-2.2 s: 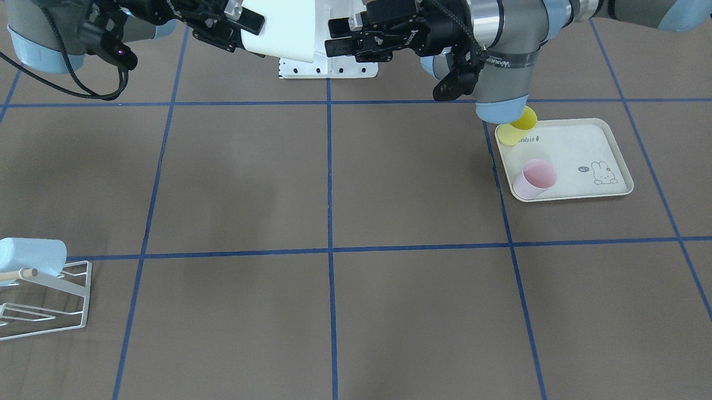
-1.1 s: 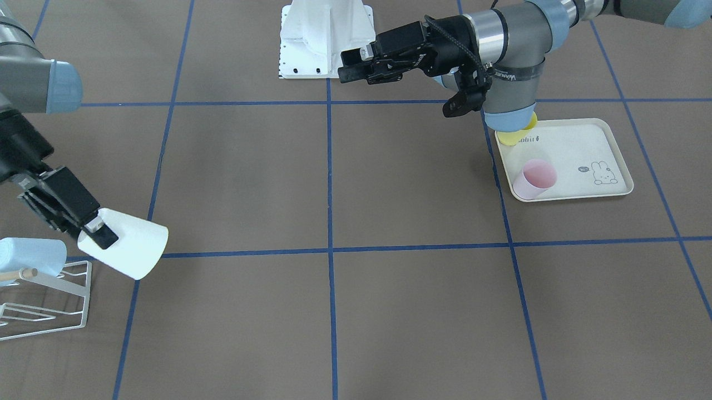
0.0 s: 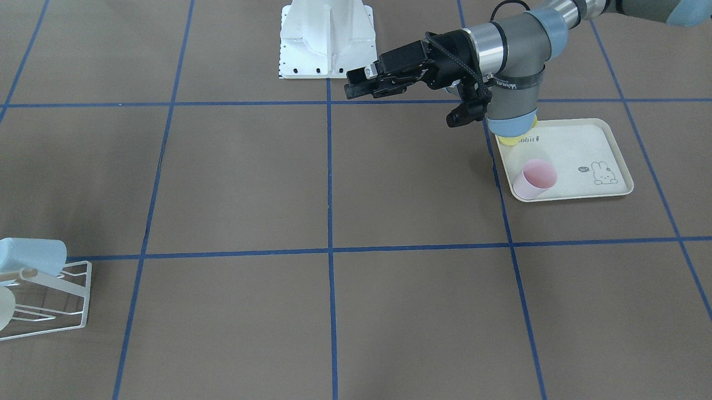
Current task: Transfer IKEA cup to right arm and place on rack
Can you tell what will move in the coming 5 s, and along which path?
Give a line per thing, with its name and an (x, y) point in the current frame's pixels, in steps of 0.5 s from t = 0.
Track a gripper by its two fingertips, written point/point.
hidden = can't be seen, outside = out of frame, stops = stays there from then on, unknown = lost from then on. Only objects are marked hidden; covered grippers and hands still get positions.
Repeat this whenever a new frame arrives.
white cup: (0, 307) (0, 307) (3, 306) (7, 305) (13, 307) (23, 314) stops
robot's left gripper: (345, 93)/(348, 80) (346, 95)/(349, 83) (346, 96)/(350, 84) (346, 96)/(350, 84) (346, 96)/(350, 84) (358, 100)/(362, 87) (465, 126)/(465, 111) (555, 140)/(545, 132) (567, 128)/(549, 128) (554, 116)/(534, 117) (542, 117)/(523, 117)
robot's right gripper: outside outside outside outside (2, 315)/outside (11, 313)/outside (19, 299)/outside (20, 278)/outside stops

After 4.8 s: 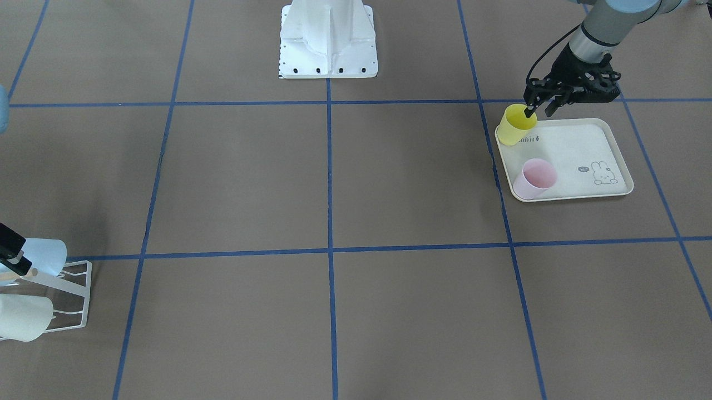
yellow cup: (516, 124) (516, 124) (516, 124) (519, 120) (522, 114) (504, 104) (411, 78) (363, 62) (354, 52) (345, 43) (335, 32)
robot's left gripper: (546, 115)/(527, 116) (541, 118)/(522, 119) (532, 121)/(516, 121) (524, 123)/(523, 123) (550, 117)/(549, 117) (519, 111)/(518, 111) (413, 89)/(412, 88) (356, 69)/(355, 68) (344, 61)/(344, 61) (335, 50)/(336, 50) (324, 26)/(325, 25)
robot's right gripper: (20, 273)/outside (20, 270)/outside (19, 266)/outside (21, 260)/outside (21, 260)/outside (65, 239)/(18, 241) (140, 190)/(107, 194) (179, 132)/(167, 143) (228, 56)/(218, 81) outside/(274, 27) outside/(293, 17)

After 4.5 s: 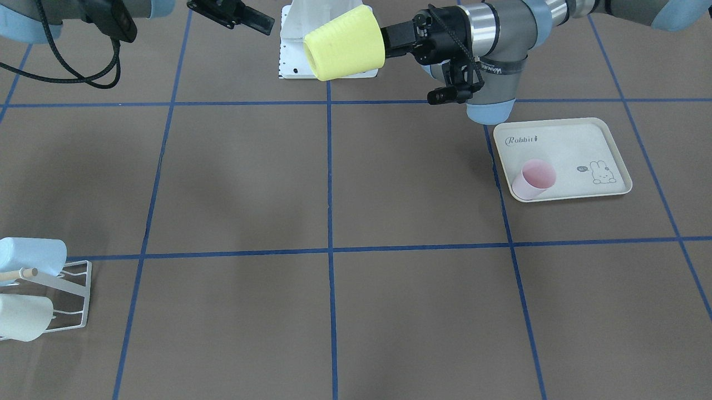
yellow cup: (345, 43) (335, 32) (325, 20) (317, 11) (316, 10) (316, 9) (298, 20) (250, 50) (201, 81) (118, 193) hidden
robot's left gripper: (336, 50)/(336, 50) (325, 26)/(325, 26) (314, 18)/(315, 17) (310, 13)/(310, 13) (309, 10)/(309, 10) (309, 10)/(309, 9) (307, 10)/(315, 4) (314, 17)/(333, 3) (320, 26)/(339, 13) (322, 40)/(339, 25) (319, 56)/(332, 40)
robot's right gripper: outside/(273, 27) outside/(293, 17) outside/(299, 19) outside/(303, 22) outside/(301, 26) (311, 3)/(306, 26) outside/(305, 23) (272, 12)/(271, 34) (194, 67)/(198, 84) (114, 199)/(98, 205) outside

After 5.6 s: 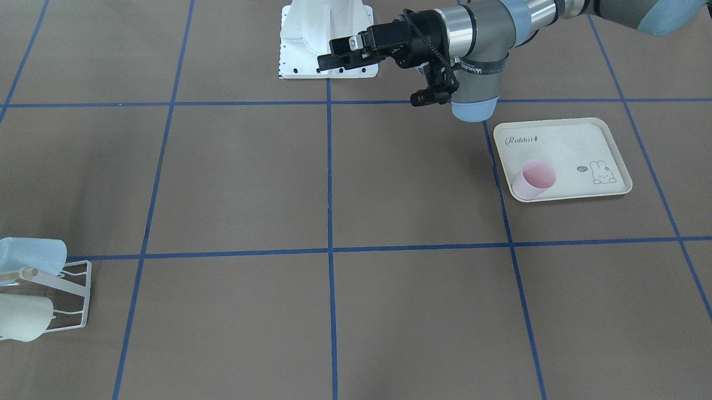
robot's left gripper: (318, 64)/(330, 49) (317, 68)/(327, 53) (316, 71)/(326, 56) (316, 72)/(327, 57) (316, 72)/(327, 57) (316, 71)/(327, 57) (317, 70)/(327, 55) (317, 69)/(328, 54) (317, 69)/(328, 54) (318, 69)/(329, 52) (341, 89)/(351, 62)

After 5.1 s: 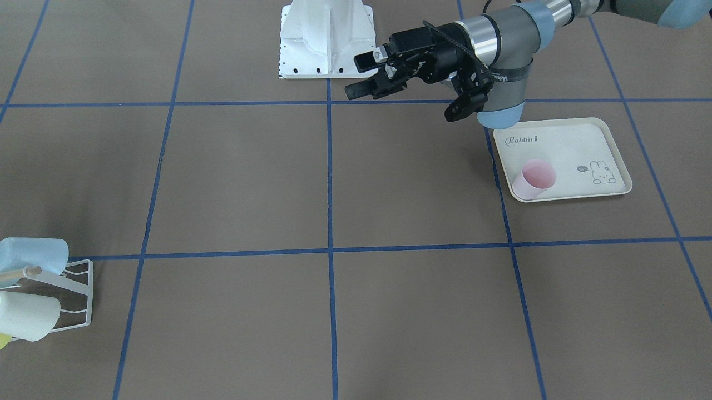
pink cup: (535, 179) (535, 179) (535, 179) (535, 179) (535, 179) (537, 174) (539, 166) (542, 157) (515, 149) (465, 132) (390, 94)
robot's left gripper: (348, 94)/(357, 67) (444, 156)/(435, 128) (570, 195)/(544, 178) (624, 202)/(586, 201) (585, 182)/(548, 181) (572, 170)/(536, 169) (558, 172)/(537, 171) (547, 159)/(546, 159) (547, 144)/(546, 144) (438, 128)/(437, 127) (354, 97)/(353, 97)
robot's right gripper: outside (3, 263)/outside (31, 243)/outside (41, 243)/outside (42, 243)/outside (42, 243)/outside (42, 243)/outside (44, 244)/outside (57, 233)/(5, 239) (103, 183)/(63, 188) (157, 121)/(129, 133)

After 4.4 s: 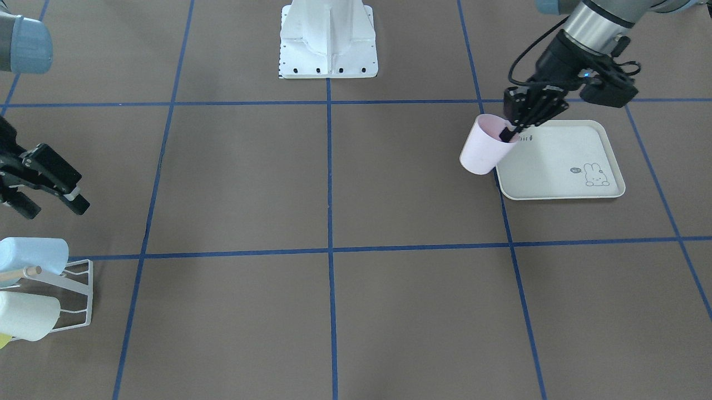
pink cup: (487, 143) (412, 105) (338, 67) (318, 44) (317, 27) (316, 9) (305, 5) (293, 1) (285, 1) (277, 0) (276, 0)
robot's left gripper: (477, 137)/(475, 137) (372, 104)/(371, 104) (333, 74)/(333, 73) (344, 46)/(345, 45) (335, 20)/(336, 19) (320, 15)/(320, 15) (309, 10)/(309, 9) (298, 8)/(298, 7) (286, 8)/(286, 7) (282, 4)/(282, 3) (281, 2)/(281, 1)
robot's right gripper: (90, 200)/(46, 205) (139, 139)/(107, 148) (201, 81)/(180, 98) (246, 29)/(232, 58) (258, 0)/(253, 39) outside/(255, 28) outside/(257, 25) outside/(258, 23) outside/(259, 22) outside/(261, 22) outside/(264, 18)

